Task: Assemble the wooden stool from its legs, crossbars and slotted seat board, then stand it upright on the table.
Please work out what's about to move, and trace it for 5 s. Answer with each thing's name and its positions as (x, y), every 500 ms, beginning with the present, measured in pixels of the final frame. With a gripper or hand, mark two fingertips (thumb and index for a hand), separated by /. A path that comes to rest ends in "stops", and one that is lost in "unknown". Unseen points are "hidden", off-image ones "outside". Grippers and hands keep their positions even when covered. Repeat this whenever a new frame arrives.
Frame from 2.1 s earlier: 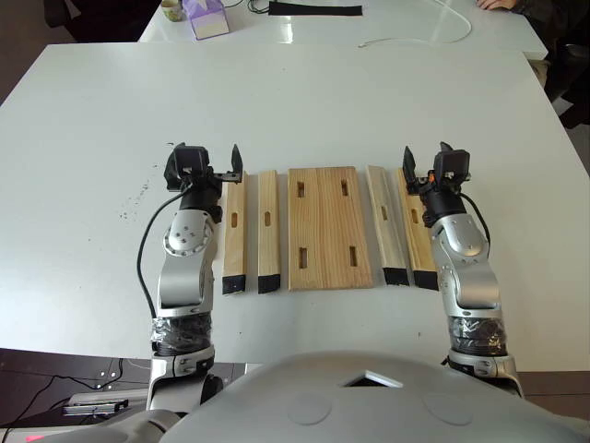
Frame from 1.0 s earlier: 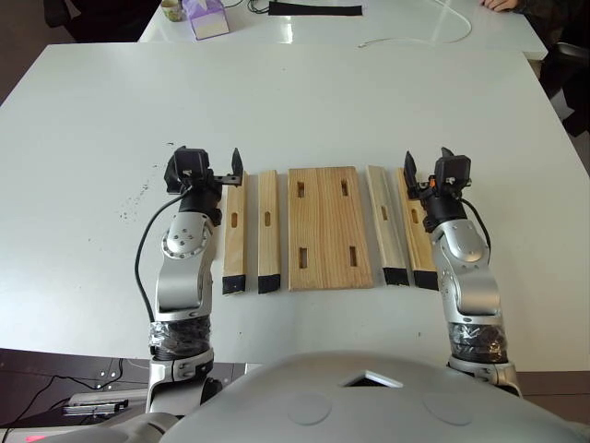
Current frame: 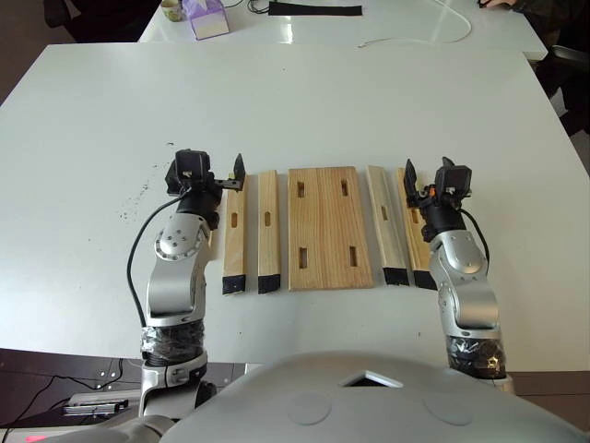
short wooden crossbar: (206, 227) (206, 227) (206, 227) (206, 227) (198, 224) (195, 222) (214, 226) (214, 226) (214, 226) (214, 226) (207, 214)
left gripper: (185, 152)/(240, 153) (176, 165)/(231, 167) (175, 220)/(219, 231) (182, 230)/(225, 240) (179, 229)/(211, 235) (180, 228)/(202, 230) (198, 228)/(227, 234) (198, 222)/(230, 227) (196, 223)/(227, 228) (197, 227)/(228, 231) (192, 219)/(221, 223)
right gripper: (408, 158)/(443, 156) (413, 162)/(448, 162) (427, 187)/(463, 191) (429, 183)/(466, 186) (428, 180)/(465, 182) (427, 177)/(463, 178) (426, 175)/(461, 176) stops
human hand: (481, 0)/(480, 5) outside outside outside outside (452, 1)/(450, 6) (449, 1)/(447, 7) (454, 2)/(453, 8) (464, 2)/(463, 7) stops

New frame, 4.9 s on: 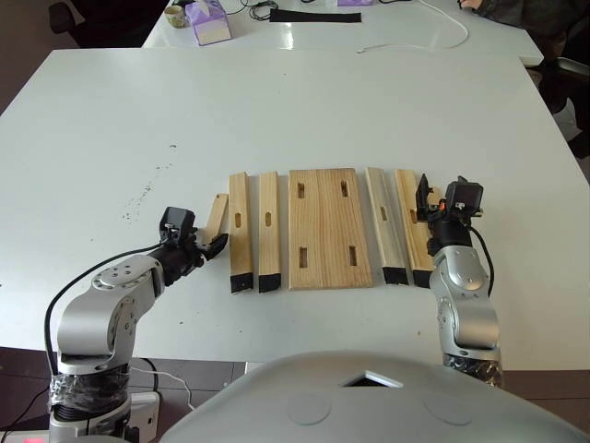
short wooden crossbar: (214, 226) (180, 166) (178, 104) (302, 69) (389, 149) (393, 144) (386, 157) (419, 141) (428, 180) (435, 210) (434, 208)
left gripper: (198, 229)/(228, 234) (166, 178)/(192, 180) (164, 122)/(187, 124) (279, 81)/(297, 101) (354, 154)/(361, 187) (356, 151)/(363, 185) (341, 165)/(347, 196) (316, 158)/(325, 191) (314, 157)/(325, 188) (313, 156)/(325, 187) (317, 162)/(328, 192)
right gripper: (424, 174)/(459, 175) (436, 160)/(474, 162) (438, 142)/(475, 138) (403, 122)/(415, 88) (384, 167)/(371, 113) (371, 170)/(368, 130) (378, 175)/(379, 146) (410, 153)/(417, 129) (421, 191)/(429, 167) (430, 220)/(439, 198) (426, 219)/(436, 197)

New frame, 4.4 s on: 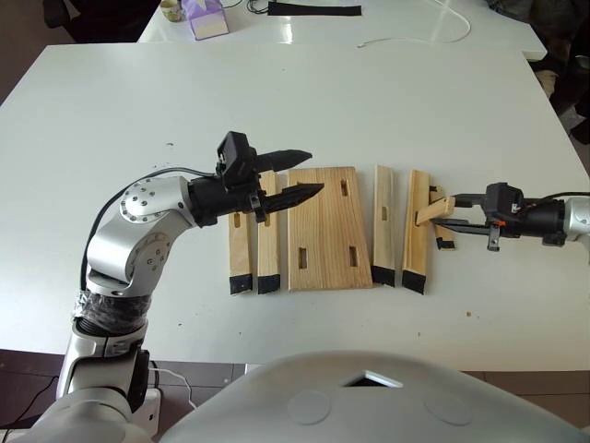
wooden leg with black tip: (417, 232) (416, 232) (416, 233) (413, 238) (411, 233) (411, 233) (411, 233) (410, 232) (410, 228) (412, 222) (412, 221)
short wooden crossbar: (435, 210) (434, 209) (434, 207) (436, 212) (424, 204) (424, 204) (424, 204) (423, 203) (422, 200) (426, 193) (423, 192)
left gripper: (313, 155)/(324, 186) (316, 161)/(327, 191) (319, 167)/(330, 197) (323, 169)/(332, 199) (317, 169)/(327, 199) (319, 165)/(330, 197) (323, 165)/(334, 196) (315, 173)/(328, 203) (317, 175)/(330, 205) (313, 181)/(327, 210) (310, 184)/(324, 212)
right gripper: (431, 221)/(440, 198) (427, 219)/(436, 197) (424, 218)/(433, 196) (417, 238)/(431, 213) (433, 203)/(443, 173) (409, 131)/(423, 105) (382, 185)/(392, 166) (380, 252)/(385, 224) (403, 275)/(408, 254) (424, 257)/(433, 230) (414, 254)/(436, 236)

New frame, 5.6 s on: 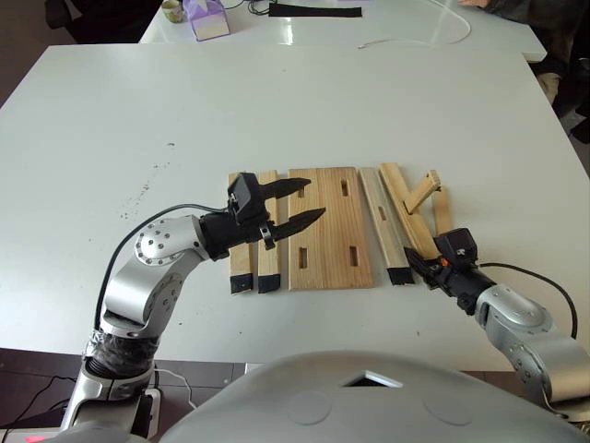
wooden leg with black tip: (411, 221) (379, 174) (346, 127) (311, 113) (307, 128) (305, 134) (286, 171) (266, 209) (250, 241) (249, 245) (253, 240)
short wooden crossbar: (422, 192) (431, 131) (441, 69) (433, 44) (454, 63) (431, 76) (393, 135) (355, 194) (324, 244) (323, 251) (322, 245)
left gripper: (312, 181)/(325, 209) (306, 148)/(327, 177) (300, 114)/(328, 145) (330, 95)/(340, 144) (339, 114)/(342, 150) (332, 121)/(336, 153) (311, 159)/(314, 192) (290, 197)/(292, 230) (273, 229)/(274, 263) (272, 235)/(273, 269) (274, 228)/(276, 261)
right gripper: (404, 247)/(433, 239) (404, 224)/(431, 204) (404, 200)/(428, 169) (401, 200)/(417, 159) (398, 218)/(409, 176) (396, 215)/(397, 174) (417, 207)/(424, 173) (438, 199)/(450, 172) (454, 193)/(471, 173) (451, 196)/(469, 177) (447, 196)/(465, 176)
human hand: (460, 0)/(458, 4) outside outside outside outside (453, 0)/(450, 3) (454, 0)/(451, 3) (455, 0)/(453, 3) (453, 0)/(451, 3) (445, 0)/(443, 2) (447, 0)/(444, 4)

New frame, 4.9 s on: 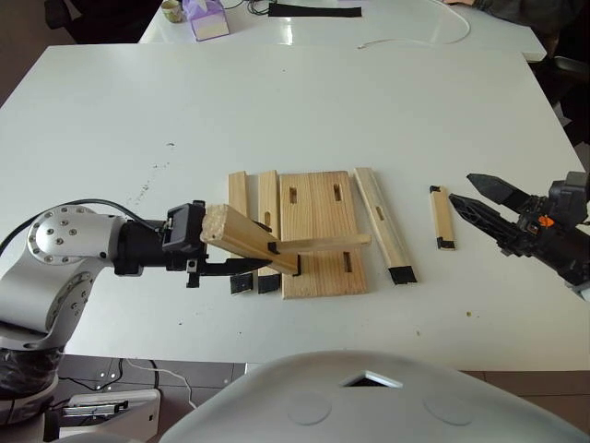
slotted wooden seat board: (321, 234) (326, 229) (330, 214) (330, 214) (331, 214) (330, 214) (335, 216) stops
wooden leg with black tip: (240, 233) (240, 233) (240, 233) (232, 229) (224, 226) (217, 223) (230, 217) (206, 33) (276, 53) (346, 72) (371, 67)
wooden leg with black tip: (250, 240) (267, 239) (268, 211) stops
short wooden crossbar: (320, 245) (333, 247) (332, 223) stops
left gripper: (271, 228)/(273, 261) (287, 229)/(287, 260) (275, 205)/(278, 241) (243, 215)/(253, 243) (212, 225)/(228, 245) (195, 232)/(217, 250) (206, 225)/(224, 239) (182, 80)/(209, 91) (224, 100)/(247, 129) (265, 119)/(284, 167) (254, 90)/(276, 128)
right gripper: (449, 196)/(466, 175) (440, 197)/(457, 178) (433, 195)/(452, 176) (434, 202)/(454, 184) (435, 209)/(456, 192) (433, 212)/(454, 196) (431, 210)/(452, 195) (461, 157)/(484, 138) (424, 148)/(450, 107) (386, 138)/(417, 76) (382, 114)/(414, 58)

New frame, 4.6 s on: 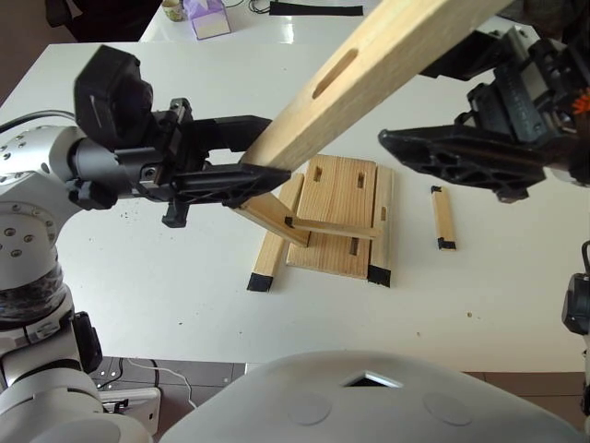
slotted wooden seat board: (335, 216) (335, 216) (335, 216) (335, 216) (335, 216) (334, 216) (333, 218) (332, 220) (330, 226) stops
wooden leg with black tip: (360, 76) (373, 65) (387, 54) (401, 42) (473, 128) (430, 195) (415, 217) (419, 231) (419, 242) (419, 244) (419, 248)
wooden leg with black tip: (268, 212) (268, 212) (268, 212) (268, 212) (268, 212) (268, 212) (264, 212) (258, 211) (250, 212) (252, 220) (254, 231)
short wooden crossbar: (332, 228) (332, 228) (332, 228) (332, 228) (332, 228) (331, 229) (328, 231) (321, 233) (313, 239) (317, 242) (321, 249)
left gripper: (274, 123)/(291, 174) (250, 82)/(272, 116) (225, 41)/(252, 58) (201, 0)/(232, 0) (226, 123)/(241, 148) (231, 194)/(241, 225) (232, 189)/(242, 222) (233, 188)/(243, 222) (234, 189)/(245, 226) (239, 220)/(250, 256) (252, 231)/(260, 264)
right gripper: (379, 137)/(410, 70) (383, 109)/(415, 55) (388, 81)/(421, 41) (392, 53)/(426, 26) (429, 159)/(443, 127) (395, 220)/(408, 191) (382, 238)/(396, 211) (385, 250)/(395, 221) (386, 262)/(392, 231) (387, 264)/(392, 234) (386, 268)/(390, 236)

